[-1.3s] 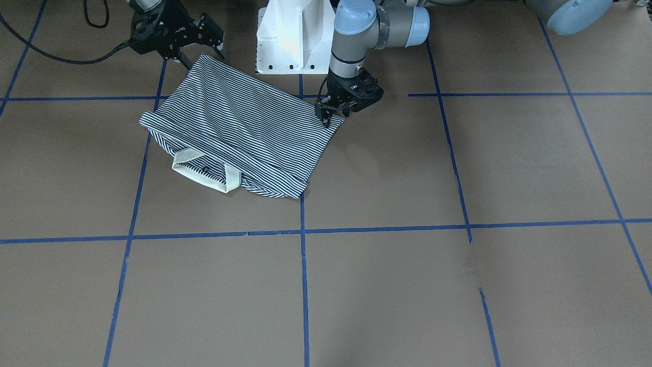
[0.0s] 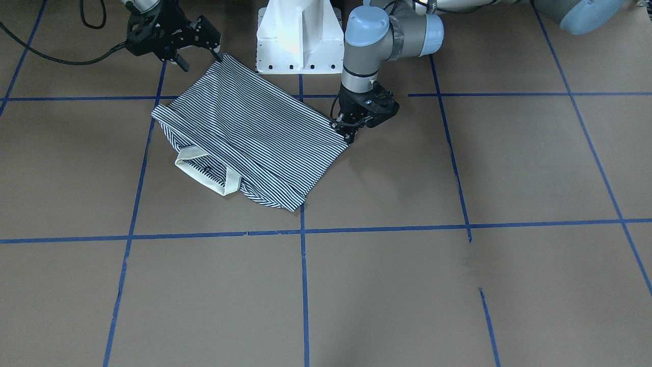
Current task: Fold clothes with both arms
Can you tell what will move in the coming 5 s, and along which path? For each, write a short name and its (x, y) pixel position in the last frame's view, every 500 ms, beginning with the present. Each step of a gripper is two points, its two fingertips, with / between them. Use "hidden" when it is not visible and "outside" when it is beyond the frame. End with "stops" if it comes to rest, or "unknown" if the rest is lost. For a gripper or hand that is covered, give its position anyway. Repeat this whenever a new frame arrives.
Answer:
striped shirt with white collar: (249, 137) (266, 157) (284, 177) (301, 197) (304, 201) stops
robot's left gripper: (362, 163)/(361, 163) (381, 217)/(381, 217) (362, 260)/(361, 261) (362, 286)/(361, 286) (369, 292)/(353, 294) (402, 255)/(366, 259) (422, 211)/(384, 213) (427, 201)/(389, 203) stops
robot's right gripper: (222, 62)/(190, 72) (223, 62)/(191, 72) (223, 62)/(192, 72) (223, 63)/(191, 72) (222, 72)/(191, 81) (238, 95)/(204, 101) (273, 110)/(238, 114) (292, 124)/(258, 126) (283, 126)/(250, 127) (275, 127)/(242, 127) (259, 131)/(226, 131)

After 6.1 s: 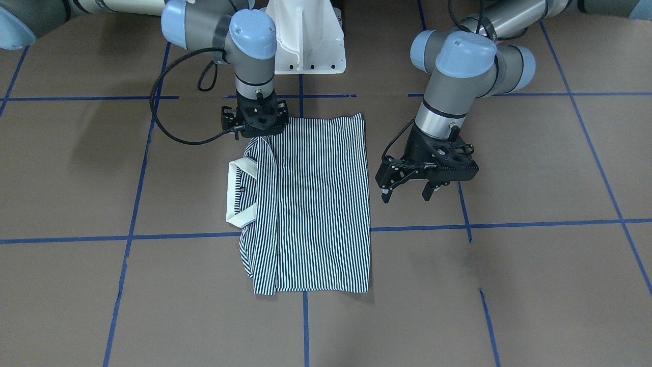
robot's right gripper: (274, 134)/(239, 139) (278, 142)/(244, 147) (273, 140)/(240, 145) (268, 142)/(235, 146) (255, 145)/(221, 148) (233, 141)/(198, 145) (265, 147)/(230, 153) (274, 157)/(240, 163) (270, 157)/(237, 163) (262, 160)/(229, 165) (231, 163)/(195, 168)

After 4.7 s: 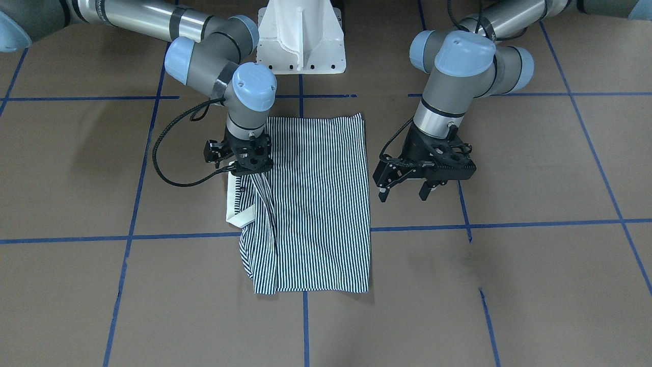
striped shirt with white collar: (306, 204) (285, 198) stops
robot's right gripper: (254, 163)/(220, 168) (215, 162)/(178, 168) (215, 173)/(178, 180) (238, 196)/(200, 204) (266, 211)/(228, 220) (259, 217)/(223, 227) (250, 220)/(213, 231) (248, 221)/(212, 232) (246, 223)/(209, 233) (249, 222)/(212, 233) (254, 221)/(221, 231)

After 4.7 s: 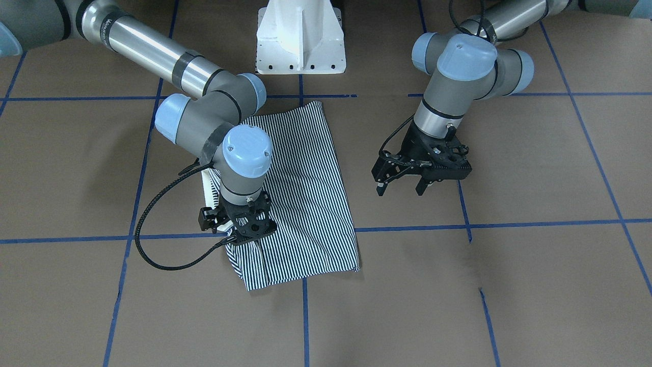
robot's left gripper: (416, 195)/(380, 194) (416, 195)/(380, 194) (416, 195)/(380, 194) (416, 195)/(379, 194) (415, 194)/(379, 194) (415, 194)/(378, 194) (414, 193)/(377, 192) (410, 190)/(372, 188) stops
robot's right gripper: (252, 222)/(216, 233) (249, 223)/(229, 230) (242, 225)/(236, 227) (231, 232)/(231, 232) (220, 239)/(217, 240) (213, 246)/(179, 257) (202, 253)/(161, 268) (229, 245)/(189, 261) (233, 238)/(194, 253) (218, 239)/(179, 253) (206, 244)/(166, 259)

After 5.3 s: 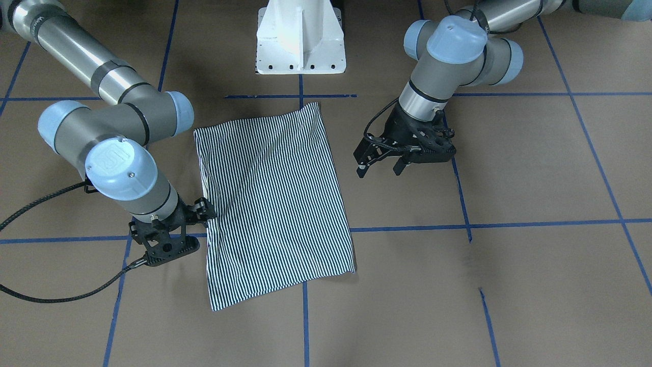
robot's left gripper: (394, 175)/(360, 176) (350, 129)/(323, 137) (330, 108)/(304, 118) (326, 107)/(301, 116) (323, 108)/(300, 118) (318, 114)/(304, 120) (311, 118)/(311, 118) (319, 111)/(319, 111) stops
robot's right gripper: (206, 230)/(165, 245) (205, 198)/(164, 211) (207, 192)/(166, 204) (206, 192)/(165, 205) (204, 193)/(163, 205) (203, 193)/(162, 205) (202, 193)/(162, 205) (218, 181)/(179, 186) (260, 145)/(226, 138) (263, 136)/(233, 125) (254, 136)/(225, 125)

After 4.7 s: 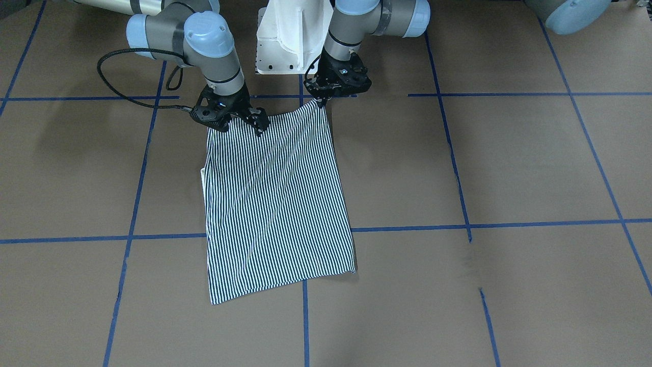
striped shirt with white collar: (274, 202) (274, 202) (274, 202) (274, 201) (274, 200) (276, 192) (279, 176) (281, 168) (282, 163) (283, 173) (285, 189)
robot's left gripper: (319, 107)/(319, 107) (317, 106)/(317, 107) (316, 106)/(316, 106) (316, 106)/(316, 106) (316, 106)/(315, 106) (315, 105)/(315, 105) (316, 90)/(315, 90) (319, 67)/(319, 67) (322, 77)/(321, 77) (332, 131)/(331, 131) (372, 208)/(357, 212)
robot's right gripper: (258, 136)/(229, 125) (252, 136)/(224, 125) (250, 136)/(223, 125) (244, 135)/(230, 129) (246, 133)/(234, 128) (244, 128)/(242, 127) (251, 110)/(249, 109) (253, 87)/(250, 86) (255, 90)/(252, 89) (252, 146)/(249, 145) (247, 236)/(231, 230)

